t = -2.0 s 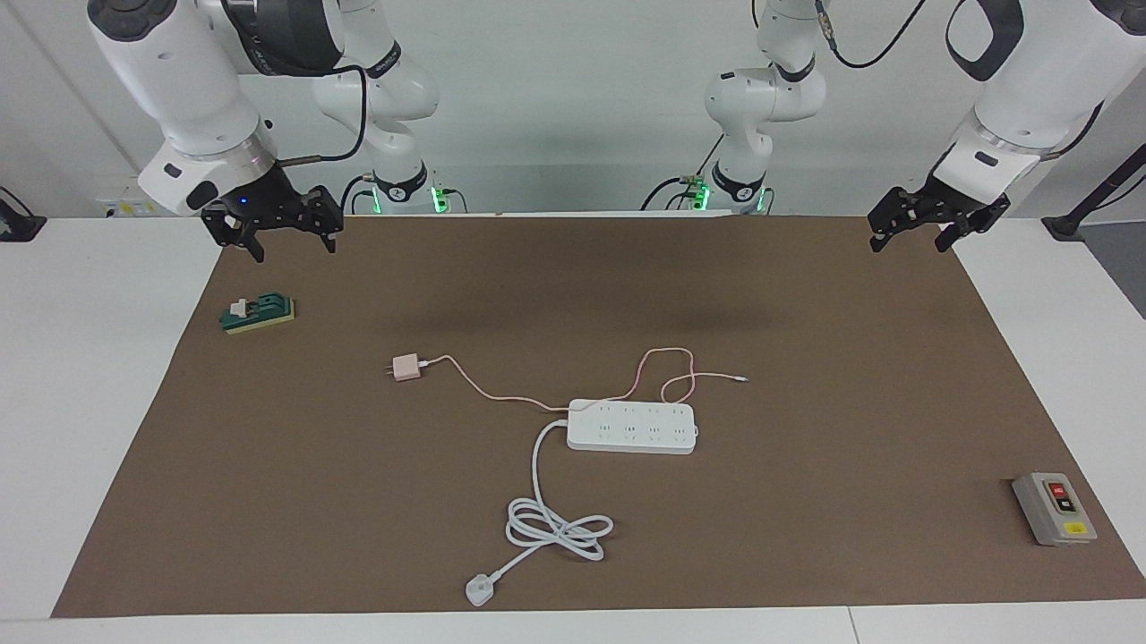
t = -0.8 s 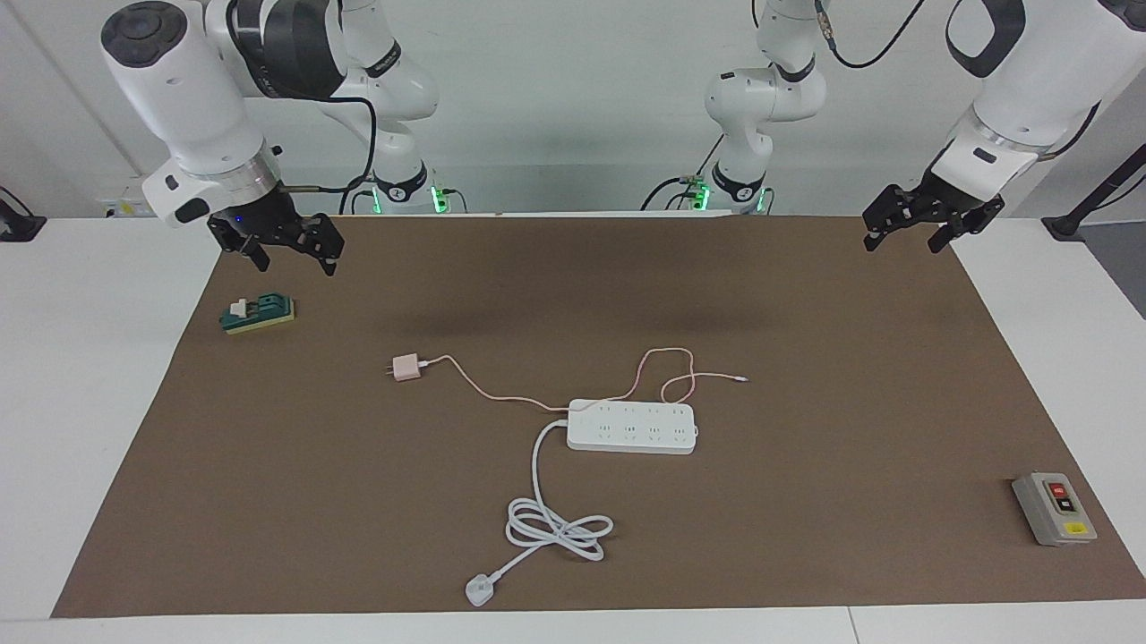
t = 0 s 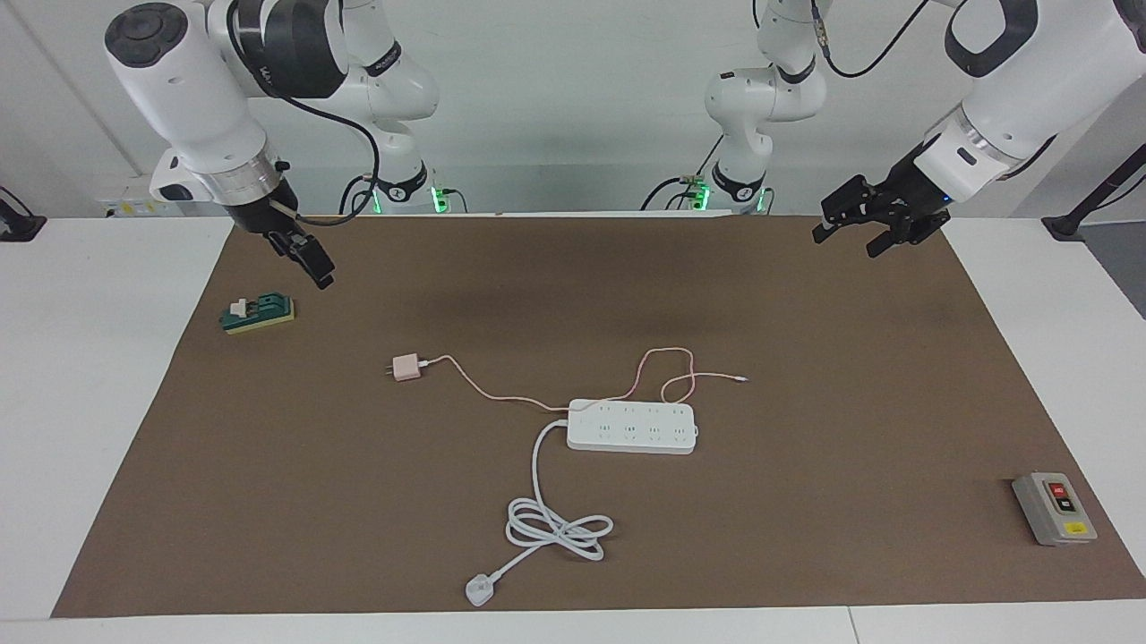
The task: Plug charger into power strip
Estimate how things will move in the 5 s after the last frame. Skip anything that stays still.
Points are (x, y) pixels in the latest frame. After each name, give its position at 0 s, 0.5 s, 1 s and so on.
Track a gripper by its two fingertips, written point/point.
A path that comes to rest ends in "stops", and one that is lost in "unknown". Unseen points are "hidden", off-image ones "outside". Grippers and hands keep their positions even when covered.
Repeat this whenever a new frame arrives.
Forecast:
robot's left gripper: (820, 238)/(870, 250) (786, 245)/(822, 268) (760, 290)/(777, 320) (720, 299)/(721, 334) (682, 294)/(677, 328) (672, 295)/(665, 325) (654, 291)/(646, 323) (647, 293)/(638, 325) (650, 303)/(639, 336) stops
robot's right gripper: (286, 253)/(325, 283) (313, 254)/(344, 288) (341, 264)/(367, 301) (367, 294)/(376, 337) (360, 316)/(360, 358) (368, 334)/(366, 372) (389, 333)/(386, 372) (391, 333)/(385, 372) (395, 341)/(388, 380) (405, 330)/(404, 368) (400, 336)/(406, 374)

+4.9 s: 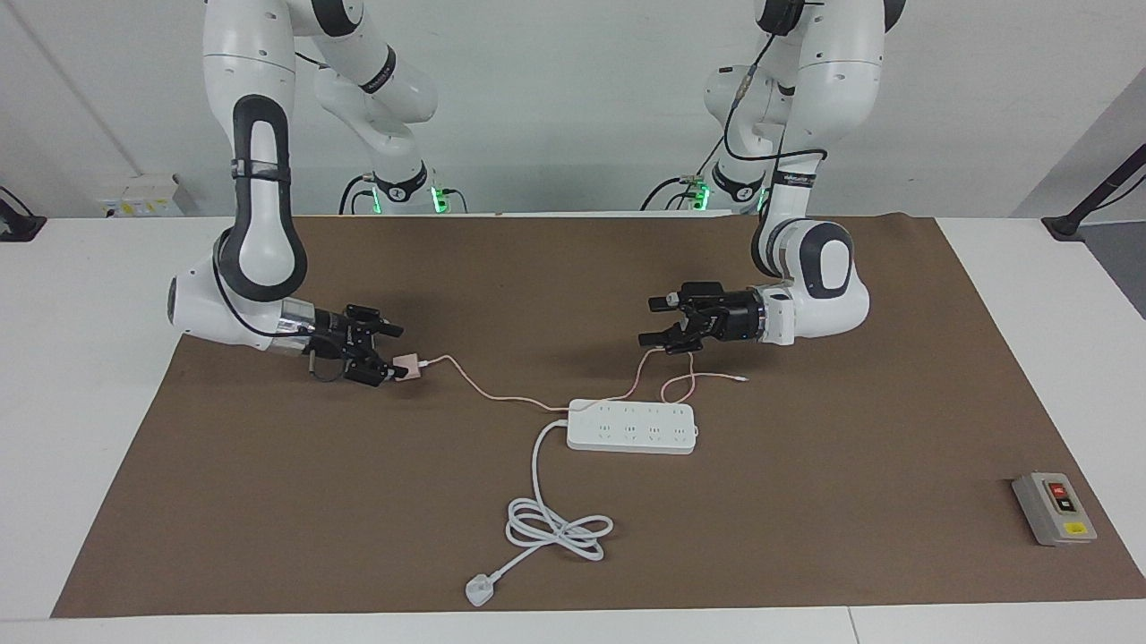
pink charger with cable: (406, 367) (406, 367) (406, 367) (406, 367) (406, 367) (407, 366) (409, 363) (416, 361) (444, 354) (500, 333) (554, 333)
robot's left gripper: (653, 307)/(643, 340) (655, 308)/(645, 342) (657, 314)/(650, 348) (668, 317)/(662, 351) stops
robot's right gripper: (401, 335)/(407, 372) (394, 341)/(400, 379) (398, 340)/(404, 376) (399, 340)/(405, 377) (399, 343)/(405, 379) (401, 347)/(406, 378) (406, 354)/(408, 372) (409, 355)/(412, 373) (436, 351)/(439, 370) (500, 324)/(503, 345) (553, 324)/(555, 346)

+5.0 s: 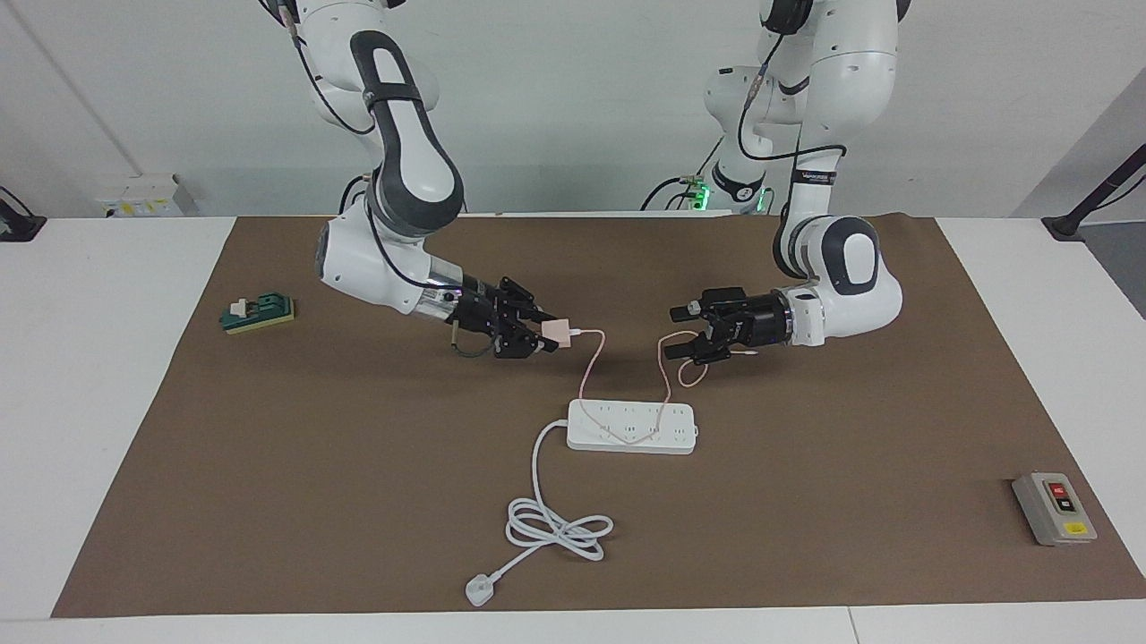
pink charger with cable: (555, 333) (594, 324) (617, 321) (616, 324) (607, 333) stops
robot's left gripper: (675, 317)/(669, 352) (662, 325)/(657, 359) (641, 330)/(639, 363) (640, 323)/(639, 358) (639, 316)/(637, 353) (638, 316)/(636, 353) (629, 315)/(629, 351) (622, 320)/(624, 356) (618, 319)/(620, 355) (617, 322)/(619, 354) (613, 338)/(615, 350)
robot's right gripper: (554, 324)/(556, 346) (593, 313)/(593, 336) (619, 308)/(618, 331) (617, 314)/(616, 336) (605, 323)/(604, 346) stops

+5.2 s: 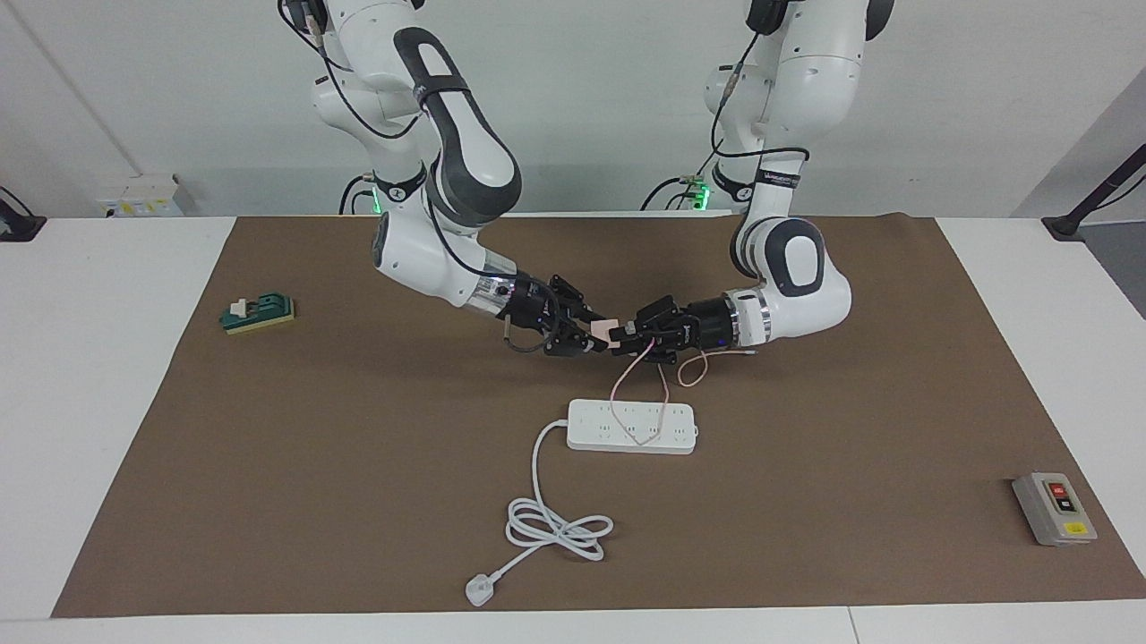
pink charger with cable: (605, 333) (605, 333) (617, 336) (636, 341) (705, 317) (772, 290) (739, 300) (709, 334) (710, 365) (713, 387) (695, 398)
robot's left gripper: (614, 338)/(615, 350) (614, 338)/(615, 350) (616, 338)/(617, 351) (639, 344)/(641, 357) (714, 321)/(721, 333) (789, 284)/(805, 286) (749, 306)/(763, 298) (714, 349)/(723, 336) (724, 377)/(727, 361) (730, 392)/(731, 376) (704, 413)/(704, 397)
robot's right gripper: (602, 325)/(604, 346) (602, 325)/(604, 346) (594, 316)/(597, 359) (581, 321)/(587, 362) (527, 330)/(535, 368) (439, 314)/(449, 348) (358, 279)/(372, 310) (315, 278)/(337, 306) (313, 260)/(340, 286) (307, 255)/(341, 282) (296, 240)/(331, 269)

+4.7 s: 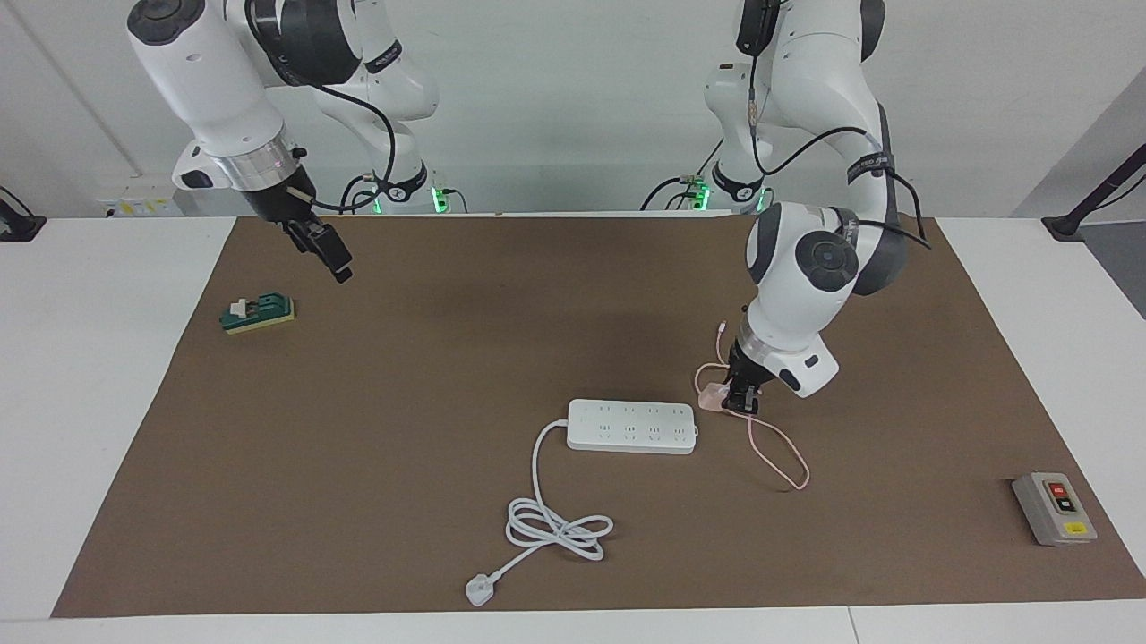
pink charger with cable: (713, 397) (678, 399) stops
robot's left gripper: (729, 404)/(728, 389) (689, 408)/(689, 393) (696, 406)/(696, 390) (697, 407)/(697, 391) (694, 409)/(694, 393) (692, 412)/(692, 397) (691, 413)/(692, 397) (691, 414)/(691, 398) (691, 415)/(692, 400) (689, 429)/(690, 400) (708, 413)/(712, 364)
robot's right gripper: (308, 250)/(344, 277) (291, 241)/(326, 270) (293, 244)/(329, 273) (289, 260)/(331, 286) (270, 260)/(314, 284) (219, 267)/(273, 277) (213, 275)/(272, 277) stops

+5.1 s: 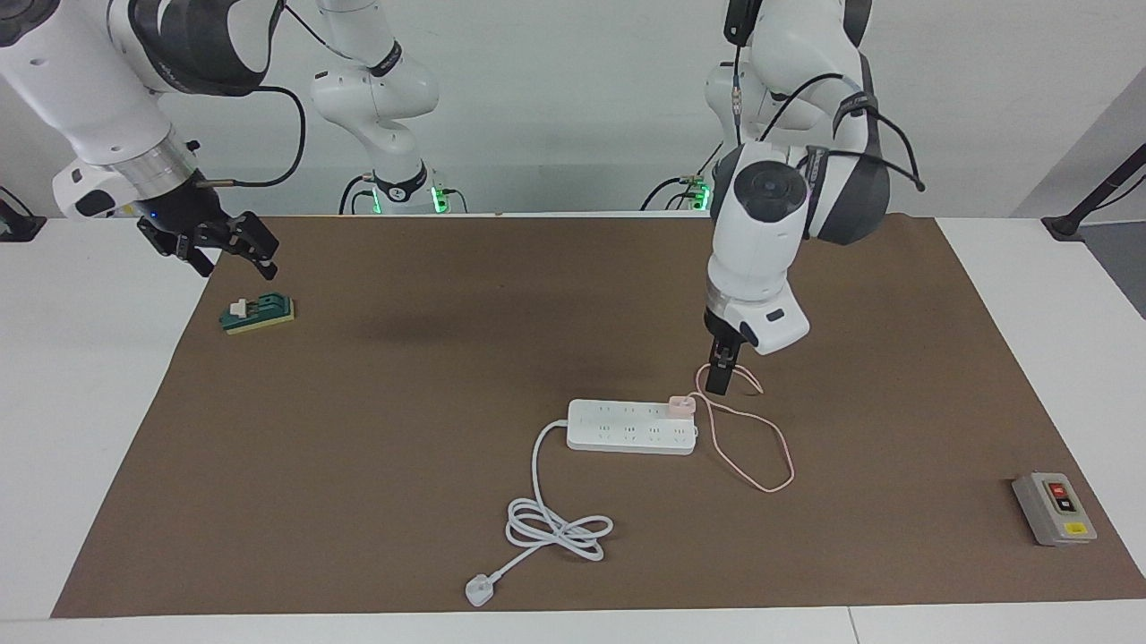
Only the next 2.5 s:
robot's left gripper: (716, 389)/(727, 341) (761, 285)/(802, 254) (818, 225)/(878, 215) (893, 218)/(953, 212) (897, 217)/(959, 213) (907, 214)/(968, 209)

